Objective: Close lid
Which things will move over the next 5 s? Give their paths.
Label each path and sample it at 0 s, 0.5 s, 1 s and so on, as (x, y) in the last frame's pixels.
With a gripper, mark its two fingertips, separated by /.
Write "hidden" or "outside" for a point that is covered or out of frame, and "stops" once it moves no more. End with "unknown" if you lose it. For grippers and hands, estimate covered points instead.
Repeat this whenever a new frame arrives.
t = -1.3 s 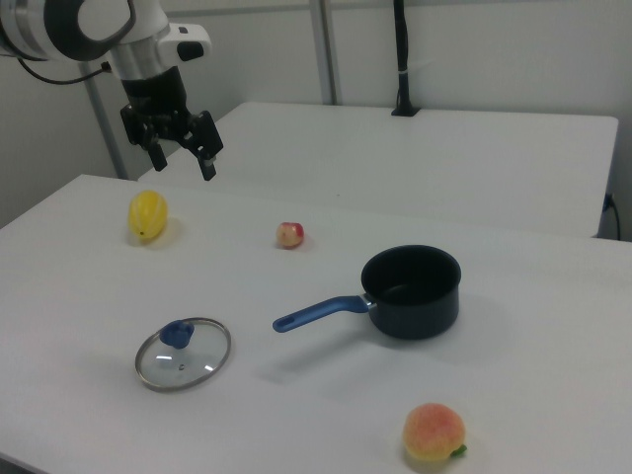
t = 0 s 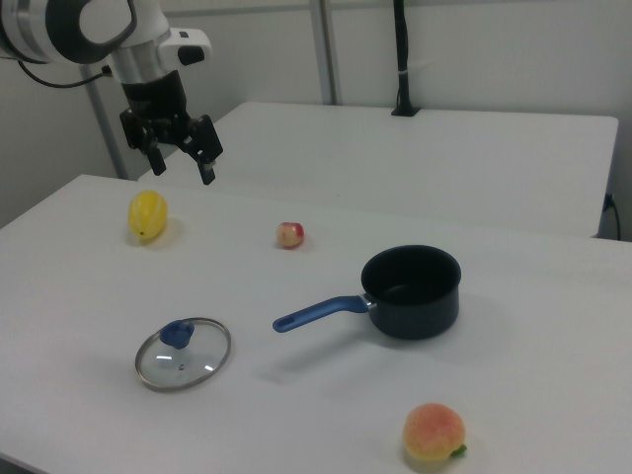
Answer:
glass lid with blue knob: (183, 354) (183, 354) (183, 354) (183, 354) (183, 354) (183, 354) (183, 354) (182, 354) (181, 354) (177, 319) (174, 283)
black two-finger gripper: (160, 173)/(207, 183) (147, 209)/(195, 219) (133, 245)/(182, 255) (120, 282)/(169, 291) (129, 299)/(177, 308) (139, 316)/(185, 324) (147, 325)/(193, 332) (154, 330)/(194, 335) (160, 334)/(192, 339) (157, 299)/(188, 303) (154, 264)/(184, 268)

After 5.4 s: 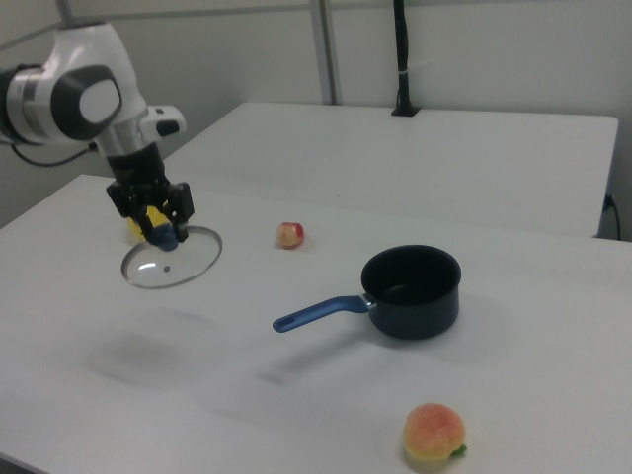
glass lid with blue knob: (172, 257) (224, 223) (280, 214) (343, 239) (377, 251) (392, 252) (407, 254) (409, 259) (408, 264) (407, 269) (407, 272)
black two-finger gripper: (151, 238)/(182, 241) (204, 202)/(232, 208) (261, 191)/(288, 201) (325, 214)/(351, 227) (360, 224)/(386, 239) (374, 227)/(400, 241) (389, 229)/(414, 243) (391, 235)/(416, 248) (390, 241)/(415, 254) (390, 245)/(414, 258) (390, 249)/(415, 262)

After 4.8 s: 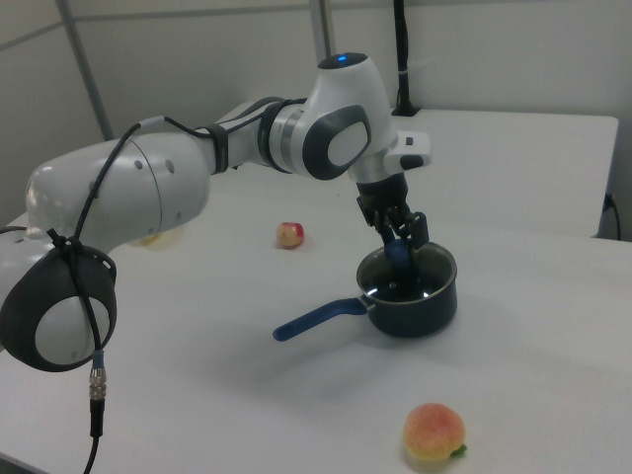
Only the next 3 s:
black two-finger gripper: (390, 248)/(414, 261) (390, 250)/(416, 264) (389, 251)/(419, 267) (344, 228)/(376, 246) (272, 190)/(309, 209) (201, 152)/(241, 173) (139, 162)/(181, 180)

